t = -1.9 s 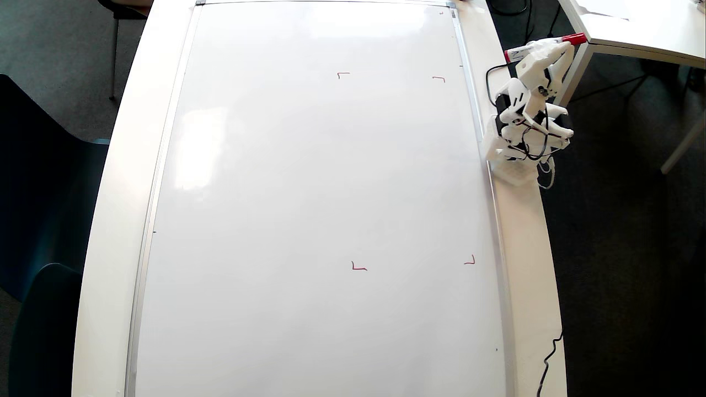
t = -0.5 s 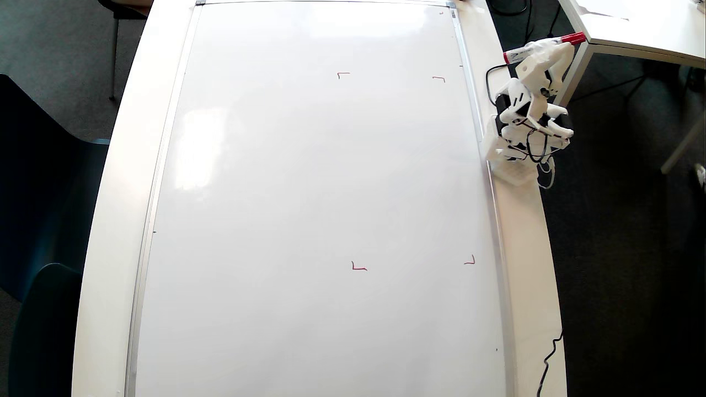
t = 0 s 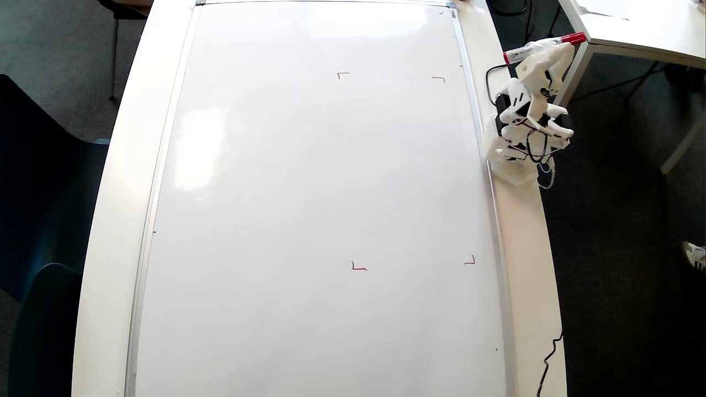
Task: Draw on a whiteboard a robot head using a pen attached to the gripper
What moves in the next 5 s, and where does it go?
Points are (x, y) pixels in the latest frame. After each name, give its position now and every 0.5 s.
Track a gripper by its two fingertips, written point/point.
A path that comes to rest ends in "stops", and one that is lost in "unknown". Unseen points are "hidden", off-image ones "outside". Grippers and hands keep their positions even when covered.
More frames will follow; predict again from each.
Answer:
red whiteboard marker: (541, 47) (541, 47) (541, 47) (541, 47) (541, 47) (541, 47) (541, 47) (539, 46) (532, 37) (495, 26) (437, 14)
gripper: (570, 44)/(570, 44) (570, 44)/(570, 44) (570, 44)/(570, 44) (570, 44)/(570, 44) (570, 44)/(570, 44) (570, 44)/(570, 44) (570, 44)/(570, 44) (570, 44)/(570, 44) (564, 41)/(564, 41) (525, 5)/(525, 5) outside

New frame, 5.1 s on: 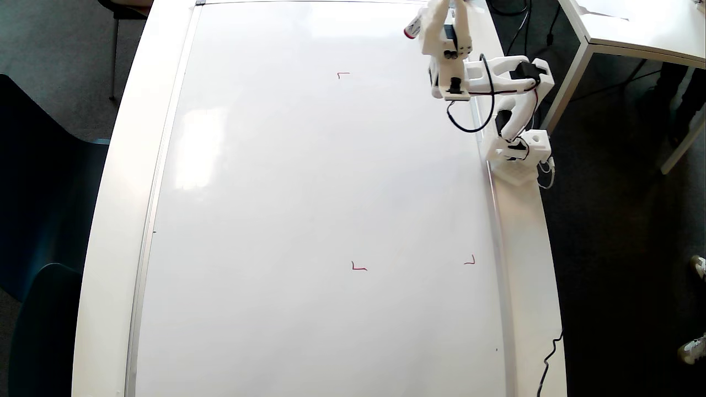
red whiteboard marker: (426, 11) (380, 17) (343, 53) (355, 98) (395, 124) (419, 140) (406, 154) (393, 169) (389, 176) stops
gripper: outside outside (312, 43)/(312, 43) (321, 115)/(321, 115) (366, 145)/(366, 145) (391, 164)/(391, 164) (377, 181)/(377, 181) (370, 192)/(370, 192) (360, 197)/(360, 197) (360, 204)/(360, 204) (365, 204)/(365, 204)

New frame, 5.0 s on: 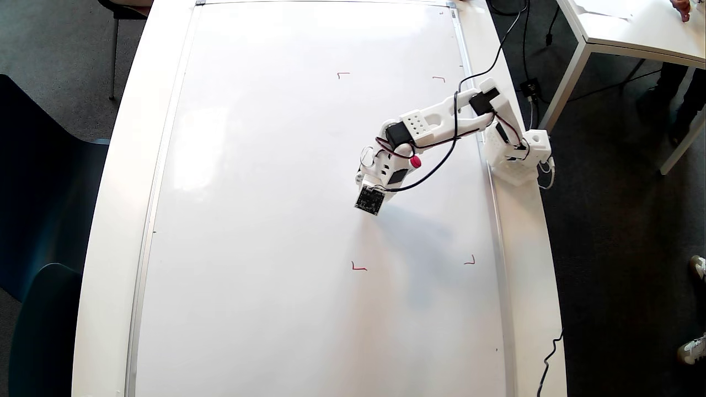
red whiteboard marker: (389, 180) (415, 172) (442, 164) (451, 162) (447, 139) (443, 117) (445, 103) (443, 101) (443, 104) (442, 106) (443, 99)
gripper: (365, 204)/(365, 204) (395, 195)/(395, 195) (422, 188)/(422, 188) (431, 186)/(431, 186) (421, 162)/(421, 162) (420, 131)/(420, 131) (416, 109)/(416, 109) (415, 108)/(415, 108) (415, 117)/(415, 117) (417, 119)/(417, 119) (417, 109)/(417, 109)

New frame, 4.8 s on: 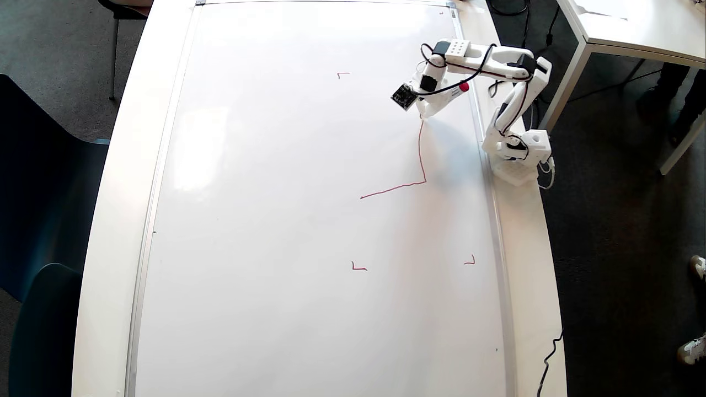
red whiteboard marker: (442, 103) (443, 93) (428, 92) (413, 90) (399, 104) (385, 117) (372, 130) (376, 149) (381, 168) (388, 178) (390, 180)
gripper: (417, 114)/(417, 114) (417, 100)/(417, 100) (406, 98)/(406, 98) (385, 103)/(385, 103) (365, 104)/(365, 104) (348, 117)/(348, 117) (345, 149)/(345, 149) (350, 176)/(350, 176) (356, 194)/(356, 194) (368, 202)/(368, 202) (363, 202)/(363, 202)

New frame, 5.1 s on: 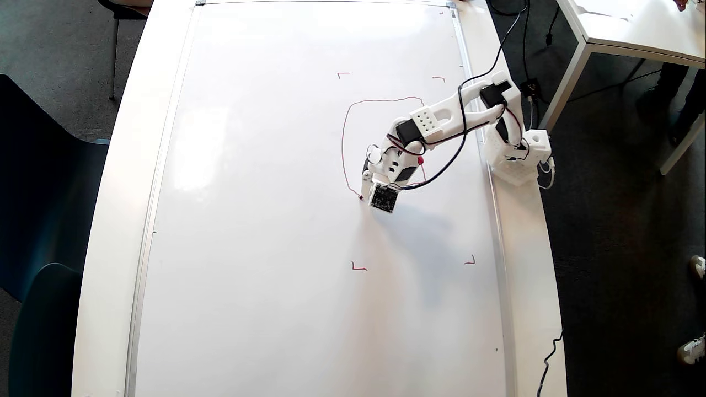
red whiteboard marker: (390, 180) (397, 165) (403, 150) (406, 151) (409, 152) (409, 146) (403, 143) (400, 147) (400, 152) (394, 137) (399, 114)
gripper: (363, 202)/(363, 202) (368, 175)/(368, 175) (376, 173)/(376, 173) (379, 175)/(379, 175) (386, 175)/(386, 175) (385, 164)/(385, 164) (379, 164)/(379, 164) (373, 172)/(373, 172) (376, 178)/(376, 178) (361, 159)/(361, 159) (368, 130)/(368, 130)

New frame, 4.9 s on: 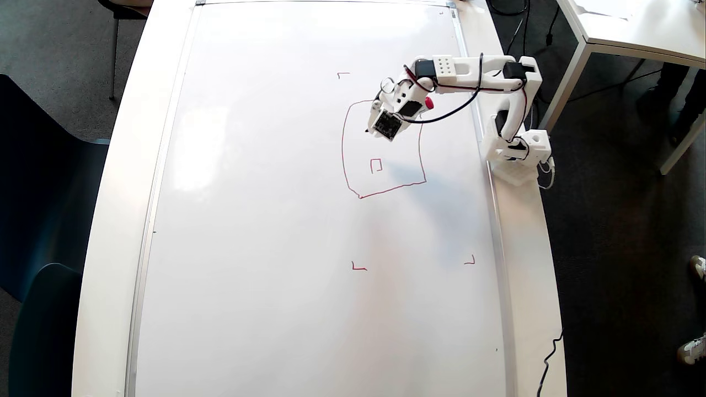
red whiteboard marker: (397, 117) (404, 101) (407, 98) (399, 109) (395, 116) (398, 119) (404, 119) (409, 118) (409, 113) (404, 116) (398, 119)
gripper: (365, 134)/(365, 134) (375, 115)/(375, 115) (377, 112)/(377, 112) (370, 126)/(370, 126) (365, 129)/(365, 129) (370, 135)/(370, 135) (375, 137)/(375, 137) (386, 137)/(386, 137) (386, 127)/(386, 127) (375, 123)/(375, 123) (371, 136)/(371, 136)

